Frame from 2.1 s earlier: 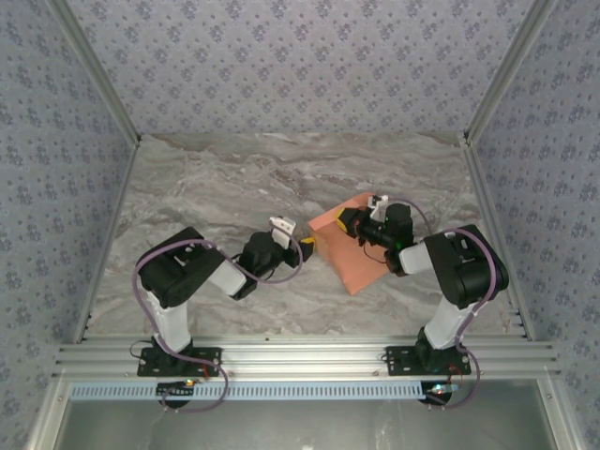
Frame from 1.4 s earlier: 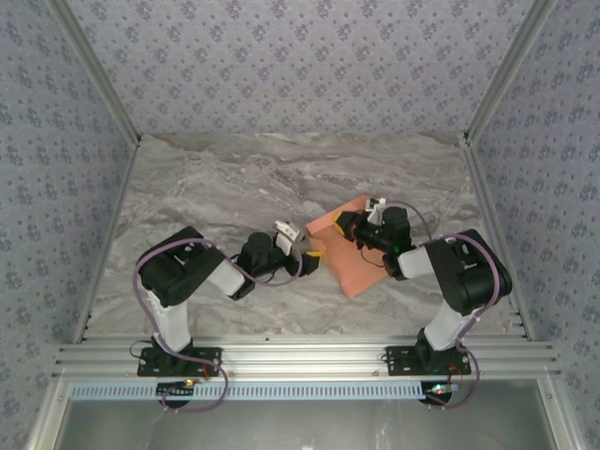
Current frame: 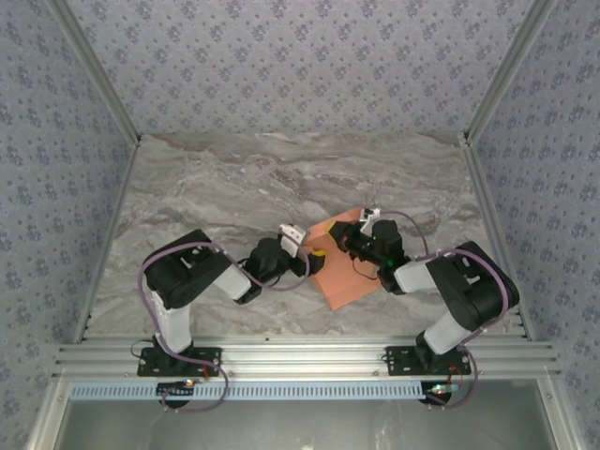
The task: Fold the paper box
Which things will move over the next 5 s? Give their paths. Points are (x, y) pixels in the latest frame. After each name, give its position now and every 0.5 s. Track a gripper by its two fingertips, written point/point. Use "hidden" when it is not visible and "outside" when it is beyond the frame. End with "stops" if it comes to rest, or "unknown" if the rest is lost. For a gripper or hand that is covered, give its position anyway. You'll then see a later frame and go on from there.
orange paper box: (345, 258) (344, 258) (346, 258) (349, 259) (355, 263) (358, 264) (352, 267) (329, 258) (323, 257) stops
robot's left gripper: (304, 237)/(324, 252) (296, 246)/(315, 262) (305, 248)/(313, 254) (308, 245)/(320, 252) (313, 241)/(326, 249) (319, 237)/(332, 245) (327, 234)/(331, 236) (314, 225)/(316, 226) (309, 224)/(316, 229) (298, 220)/(312, 229) (299, 220)/(310, 228)
robot's right gripper: (327, 228)/(327, 228) (330, 227)/(330, 228) (331, 226)/(331, 226) (338, 230)/(338, 230) (351, 235)/(351, 236) (355, 235)/(355, 235) (354, 234)/(355, 238) (356, 237)/(362, 253) (358, 212)/(373, 223) (340, 206)/(357, 207) (327, 213)/(339, 214)

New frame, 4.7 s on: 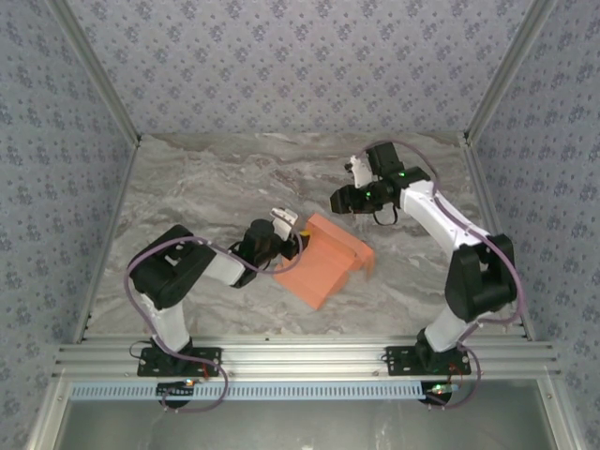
orange paper box: (324, 260) (323, 255) (322, 251) (320, 253) (309, 261) (294, 260) (288, 249) (286, 247) (284, 245) (286, 245) (290, 247)
robot's left gripper: (294, 224)/(307, 233) (301, 217)/(311, 224) (311, 218)/(316, 222) (313, 220)/(314, 221) (302, 230)/(304, 231) (281, 226)/(282, 227) (282, 225)/(283, 225) (281, 224)/(282, 224) (277, 222)/(278, 222) (272, 225)/(274, 225) (268, 233)/(270, 233)
robot's right gripper: (332, 207)/(345, 207) (325, 215)/(337, 217) (320, 214)/(330, 217) (322, 216)/(330, 220) (334, 227)/(344, 234) (354, 242)/(368, 235) (334, 248)/(345, 233) (318, 250)/(324, 239) (311, 238)/(323, 228) (306, 221)/(319, 213) (310, 215)/(316, 212)

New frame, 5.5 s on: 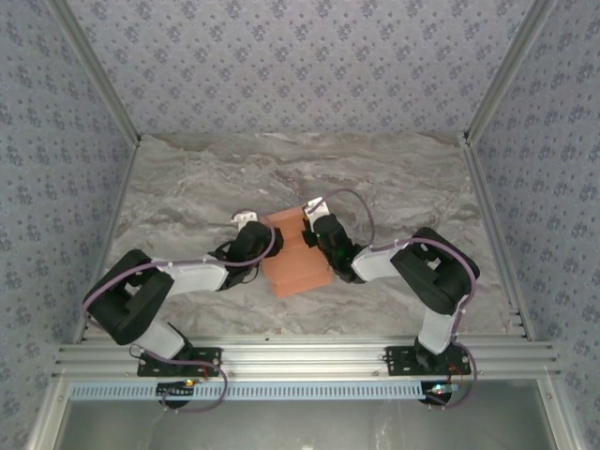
orange paper box: (294, 250) (300, 263) (294, 273) (294, 273) (294, 273) (296, 271) (300, 269) (301, 268) stops
robot's left gripper: (258, 238)/(275, 233) (228, 220)/(256, 211) (249, 232)/(277, 229) (255, 231)/(283, 230) (256, 231)/(284, 230) (266, 226)/(294, 227) (271, 225)/(299, 226) (275, 227)/(301, 226) (282, 229)/(301, 225) stops
robot's right gripper: (309, 215)/(312, 214) (301, 228)/(304, 225) (287, 244)/(293, 236) (290, 245)/(298, 234) (294, 240)/(302, 227) (301, 246)/(309, 235) (301, 237)/(307, 230) (300, 233)/(307, 226) (304, 227)/(309, 224) (300, 236)/(311, 228) (305, 233)/(313, 227)

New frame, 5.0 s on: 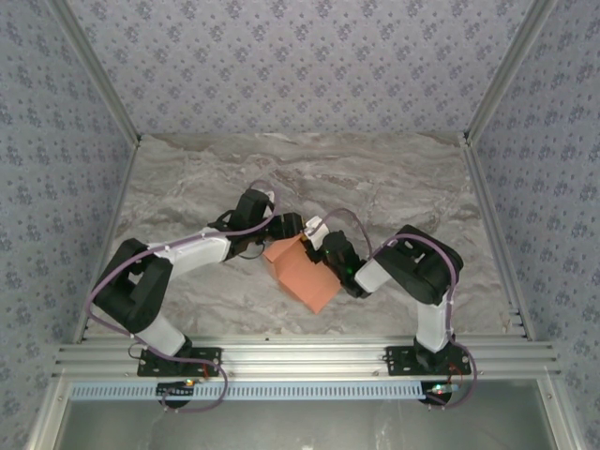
orange paper box: (303, 265) (302, 262) (301, 262) (300, 261) (301, 261) (301, 261) (297, 263) (292, 270) (290, 273) stops
robot's left gripper: (281, 228)/(300, 224) (282, 229)/(299, 224) (278, 229)/(296, 223) (260, 222)/(283, 216) (247, 240)/(271, 234) (248, 244)/(266, 240) (246, 249)/(263, 243) (251, 255)/(262, 249) (248, 253)/(259, 247) (245, 252)/(256, 245) (242, 257)/(251, 250)
robot's right gripper: (305, 233)/(313, 227) (308, 229)/(312, 227) (306, 233)/(316, 227) (307, 243)/(319, 233) (277, 276)/(286, 261) (265, 269)/(274, 257) (264, 269)/(270, 259) (258, 267)/(263, 259) (253, 270)/(261, 256) (254, 284)/(259, 271) (248, 273)/(255, 260)

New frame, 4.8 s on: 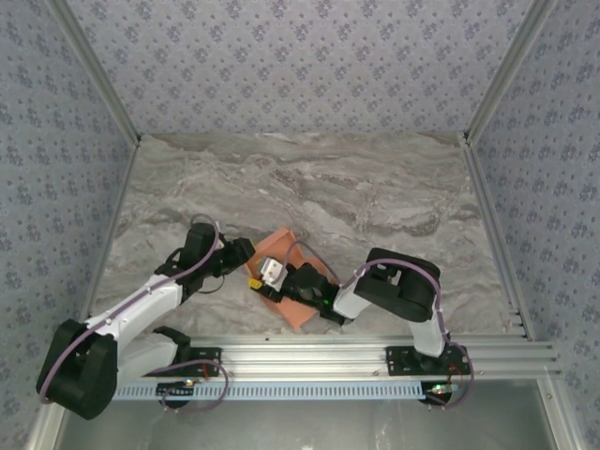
orange paper box: (291, 277) (290, 275) (292, 270) (297, 257) (302, 251) (304, 246) (305, 244) (306, 242) (310, 248) (315, 255) (316, 257)
robot's left gripper: (243, 257)/(253, 249) (241, 258)/(250, 250) (242, 258)/(250, 249) (242, 260)/(250, 251) (250, 255)/(258, 247) (255, 250)/(264, 243) (242, 247)/(259, 238) (216, 241)/(233, 229) (220, 248)/(238, 236) (236, 231)/(255, 223) (259, 231)/(283, 231)
robot's right gripper: (250, 278)/(257, 264) (244, 271)/(251, 260) (244, 268)/(249, 260) (249, 264)/(252, 260) (256, 260)/(257, 258) (259, 257)/(260, 255) (259, 263)/(260, 260) (274, 281)/(273, 276) (301, 273)/(297, 258) (319, 242)/(330, 230) (325, 232)/(336, 222)

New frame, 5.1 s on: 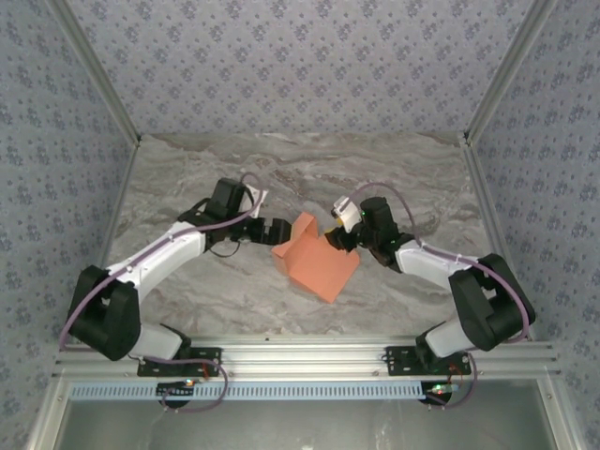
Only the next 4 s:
orange paper box: (316, 257) (316, 257) (316, 257) (318, 258) (318, 269) (319, 280) (319, 273) (319, 266) (319, 260)
robot's left gripper: (264, 230)/(289, 233) (274, 238)/(301, 250) (273, 251)/(295, 262) (276, 257)/(290, 265) (273, 264)/(282, 273) (278, 258)/(282, 270) (277, 262)/(280, 275) (278, 259)/(281, 271) (279, 243)/(286, 251)
robot's right gripper: (327, 231)/(337, 222) (322, 224)/(332, 213) (321, 231)/(331, 223) (325, 230)/(335, 223) (321, 245)/(327, 233) (323, 262)/(326, 243) (324, 271)/(322, 257) (322, 265)/(323, 249) (338, 230)/(354, 208)

